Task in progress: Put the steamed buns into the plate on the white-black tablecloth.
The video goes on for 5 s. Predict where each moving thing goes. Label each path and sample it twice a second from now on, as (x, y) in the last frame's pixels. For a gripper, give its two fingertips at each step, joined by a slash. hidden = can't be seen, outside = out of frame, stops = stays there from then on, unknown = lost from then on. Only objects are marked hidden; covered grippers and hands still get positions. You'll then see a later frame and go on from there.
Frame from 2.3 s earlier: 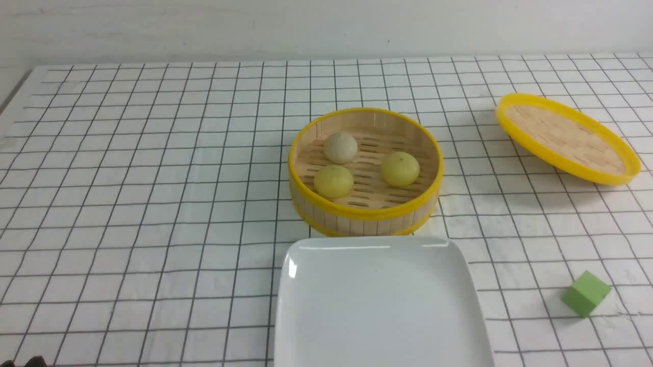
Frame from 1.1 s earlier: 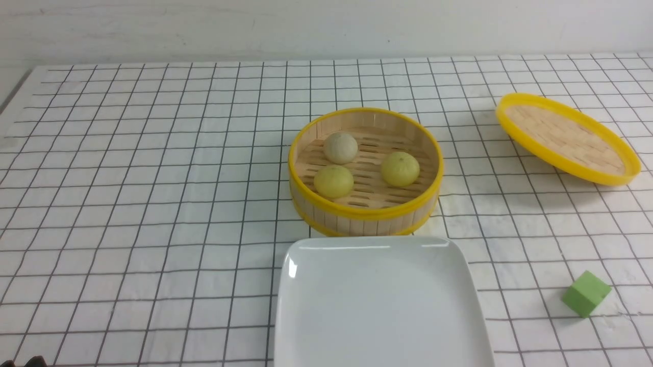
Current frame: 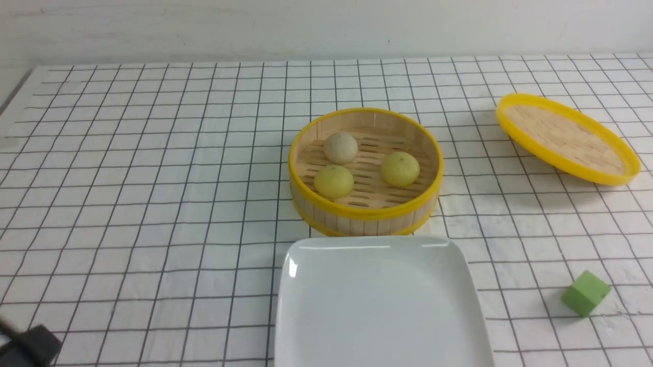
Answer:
yellow steamed bun: (400, 169) (400, 169) (400, 169) (408, 166) (427, 195) (429, 264) (414, 298) stops
yellow steamed bun: (334, 181) (334, 181) (334, 181) (334, 181) (334, 181) (334, 181) (334, 181) (334, 181) (334, 181) (334, 181) (322, 139)
robot's left gripper: (40, 339)/(42, 337) outside outside outside outside outside/(135, 366) (112, 360)/(135, 352) (163, 293)/(163, 293) (298, 181)/(321, 181) (326, 181)/(349, 184) (329, 148)/(330, 148)
robot's right gripper: outside (620, 351)/(623, 351) (443, 216)/(457, 213) (393, 176)/(412, 168) (451, 144)/(453, 143) (419, 279)/(425, 277) (448, 260)/(469, 253) (641, 354)/(642, 354) (647, 364)/(647, 363) stops

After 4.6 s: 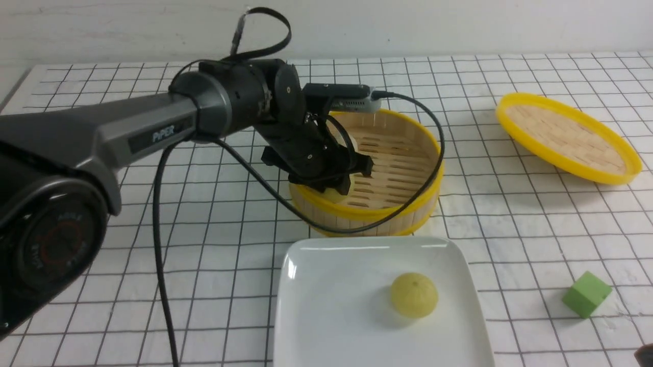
yellow steamed bun: (334, 181) (319, 129) (302, 260) (331, 298) (327, 297) (324, 296) (324, 296) (324, 296) hidden hidden (324, 296)
white steamed bun: hidden (341, 148) (341, 148) (341, 148) (341, 148) (341, 149) (331, 128) (304, 65) (342, 223) (367, 347) (359, 341)
robot's left gripper: (328, 187)/(347, 189) (314, 127)/(315, 127) (297, 254)/(300, 254) (303, 255)/(336, 254) (343, 133)/(344, 133) (322, 139)/(349, 137) (325, 158)/(327, 158) (273, 24)/(276, 24) (347, 318)/(350, 319) (357, 335)/(392, 345) (352, 283)/(387, 299)
robot's right gripper: (644, 362)/(645, 361) (643, 362)/(644, 361) (640, 364)/(643, 362) (640, 364)/(643, 362) (636, 360)/(641, 356) (633, 357)/(641, 352) (633, 358)/(641, 351) (632, 360)/(642, 352) (632, 360)/(642, 351) outside outside

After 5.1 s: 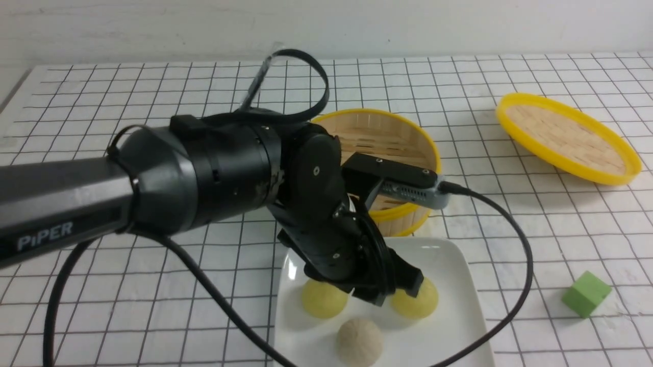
robot's left gripper: (355, 285)/(383, 297) (366, 288)/(366, 288) (365, 288)/(366, 288) (357, 283)/(358, 283) (320, 221)/(322, 222) (127, 304)/(129, 305) (171, 304)/(174, 304) (150, 310)/(155, 311) (32, 341)/(39, 341) outside outside

